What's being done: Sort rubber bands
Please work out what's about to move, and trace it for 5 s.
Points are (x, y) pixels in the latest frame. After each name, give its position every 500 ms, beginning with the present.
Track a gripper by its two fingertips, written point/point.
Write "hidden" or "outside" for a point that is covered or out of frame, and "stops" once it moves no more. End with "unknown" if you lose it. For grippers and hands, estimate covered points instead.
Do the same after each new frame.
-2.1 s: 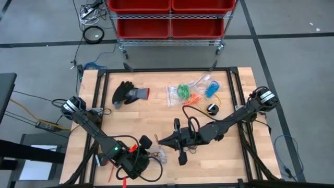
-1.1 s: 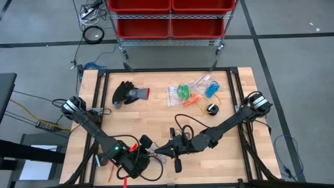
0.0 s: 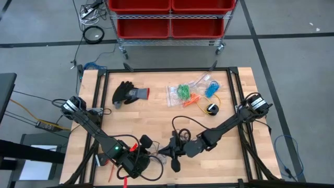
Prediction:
brown rubber band: (156, 146) (157, 145) (157, 148) (157, 148) (156, 139) stops
robot's right gripper: (158, 153)/(158, 153) (160, 151)/(160, 150) (160, 153)/(161, 149) (160, 151)/(161, 146) (163, 143)/(164, 138) (173, 136)/(175, 133) (181, 136)/(184, 133) (176, 131)/(179, 129) (178, 128)/(178, 128) (176, 134)/(178, 131) (177, 135)/(179, 130)

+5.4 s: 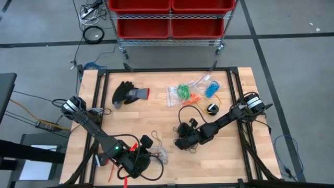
brown rubber band: (177, 132) (171, 133) (164, 135) hidden hidden hidden hidden (156, 154) stops
robot's right gripper: (180, 132)/(180, 132) (176, 133)/(176, 133) (168, 135)/(168, 135) (165, 139)/(165, 139) (155, 152)/(155, 152) (150, 156)/(150, 156) (153, 155)/(153, 155) (158, 153)/(159, 152) (170, 145)/(172, 140) (176, 144)/(178, 141) (165, 150)/(166, 145)

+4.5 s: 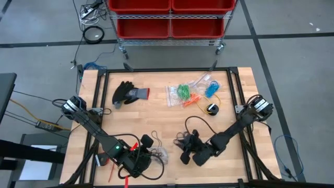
brown rubber band: (156, 139) (156, 139) (156, 139) (156, 139) (156, 139) (157, 138) (159, 138) (161, 138) stops
robot's right gripper: (176, 144)/(178, 141) (165, 150)/(166, 145) (163, 147)/(165, 142) (163, 146)/(165, 141) (161, 145)/(163, 140) (162, 141)/(162, 140) (165, 140)/(165, 140) (174, 136)/(174, 136) (167, 143)/(168, 141) (161, 144)/(164, 137) (167, 139)/(167, 139)

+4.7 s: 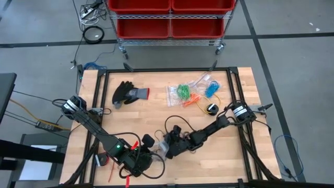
brown rubber band: (162, 138) (165, 138) (167, 138) (169, 137) stops
robot's right gripper: (163, 142)/(165, 136) (168, 139)/(168, 139) (176, 134)/(176, 134) (182, 133)/(182, 133) (178, 130)/(178, 130) (171, 130)/(171, 130) (178, 131)/(180, 128) (176, 130)/(179, 126) (176, 128)/(178, 125) (176, 129)/(176, 129) (175, 129)/(176, 128)

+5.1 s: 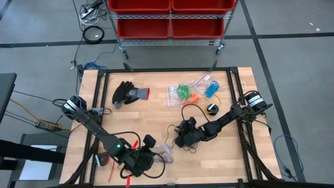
brown rubber band: (171, 136) (171, 136) (171, 136) (171, 136) (171, 136) (172, 135) (174, 133) stops
robot's right gripper: (175, 129)/(177, 127) (173, 130)/(176, 127) (173, 130)/(176, 127) (167, 131)/(169, 127) (171, 129)/(173, 126) (175, 125)/(176, 125) (180, 119)/(180, 119) (177, 120)/(177, 120) (175, 126)/(177, 124) (172, 129)/(174, 126) (170, 137)/(170, 133)

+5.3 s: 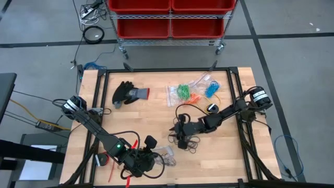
brown rubber band: (174, 131) (174, 131) (174, 131) (171, 136) (168, 134) (172, 124) (165, 136) (163, 138) (163, 137) (163, 137) (162, 134)
robot's right gripper: (170, 135)/(170, 131) (173, 139)/(172, 135) (175, 137)/(174, 133) (173, 138)/(172, 135) (171, 131)/(171, 131) (173, 123)/(173, 123) (169, 125)/(169, 125) (167, 127)/(167, 127) (179, 124)/(179, 124) (174, 135)/(175, 128) (166, 135)/(169, 127)

